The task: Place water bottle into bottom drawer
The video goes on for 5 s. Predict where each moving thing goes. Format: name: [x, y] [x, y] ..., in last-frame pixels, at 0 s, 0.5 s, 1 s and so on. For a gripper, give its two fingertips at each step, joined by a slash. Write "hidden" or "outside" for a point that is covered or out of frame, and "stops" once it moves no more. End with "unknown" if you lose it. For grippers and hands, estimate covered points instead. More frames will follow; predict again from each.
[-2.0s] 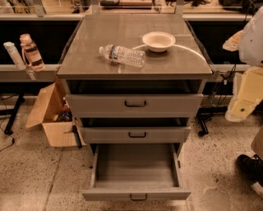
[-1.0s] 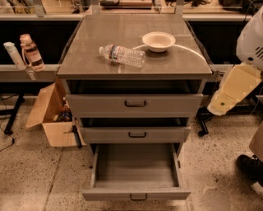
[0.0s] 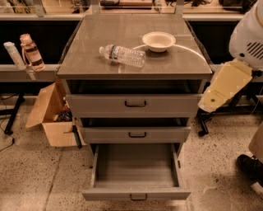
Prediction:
robot gripper with yellow fingers: [204, 107]/[238, 54] [193, 106]/[227, 49] [184, 102]/[217, 44] [154, 86]/[182, 31] [144, 74]/[166, 24] [140, 63]/[158, 18] [137, 56]/[153, 14] [133, 55]/[146, 18] [130, 52]/[141, 18] [126, 49]/[136, 19] [124, 49]/[133, 19]

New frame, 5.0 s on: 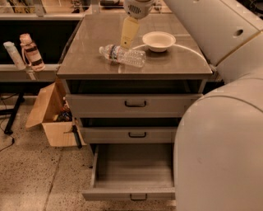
clear plastic water bottle: [124, 56] [124, 56] [124, 56] [124, 56] [124, 56] [124, 55] [124, 52] [124, 50] [124, 50] [125, 49] [129, 46]
robot gripper with yellow fingers: [124, 49]/[133, 19] [122, 49]/[130, 22] [121, 52]/[129, 26] [120, 55]/[128, 31] [119, 59]/[127, 35] [119, 60]/[126, 39] [122, 59]/[125, 45] [122, 57]/[125, 47] [122, 57]/[125, 47] [124, 55]/[126, 46] [128, 52]/[129, 43]

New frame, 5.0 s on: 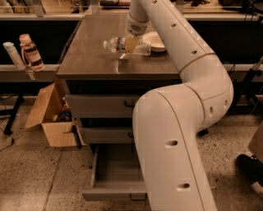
clear plastic water bottle: [129, 46] [136, 45] [140, 49] [143, 56] [146, 62] [146, 72] [146, 83] [147, 96] [150, 109] [153, 119] [154, 127]
robot gripper with yellow fingers: [128, 52]/[129, 43] [137, 52]/[136, 42] [143, 56]/[140, 45] [148, 62]/[143, 49] [153, 69]/[146, 54] [153, 80]/[145, 65] [152, 91]/[145, 76] [151, 104]/[146, 90] [155, 117]/[150, 103] [156, 127]/[153, 113] [155, 135]/[153, 120]

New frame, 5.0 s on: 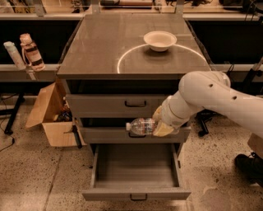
clear plastic water bottle: [154, 127] [152, 131] [150, 135] [150, 138] [150, 142] [148, 154] [146, 165] [146, 171] [145, 174] stops
robot gripper with yellow fingers: [155, 135]/[153, 120] [153, 139]/[151, 125] [152, 143]/[150, 129] [151, 147]/[150, 132] [151, 150]/[150, 136] [149, 161]/[149, 148] [147, 173]/[148, 159] [146, 178]/[148, 165] [145, 181]/[147, 167] stops

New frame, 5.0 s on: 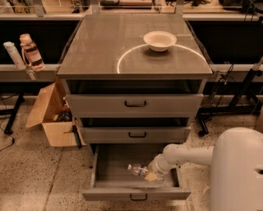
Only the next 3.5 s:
clear plastic water bottle: [147, 173] [147, 175] [148, 176] [148, 177] [148, 179] [148, 179] [148, 179] [148, 182]
robot gripper with yellow fingers: [146, 180]/[148, 167] [147, 181]/[149, 169] [147, 182]/[149, 171] [147, 183]/[150, 172] [148, 184]/[150, 174] [148, 184]/[150, 173] [148, 185]/[150, 173] [147, 187]/[150, 171]

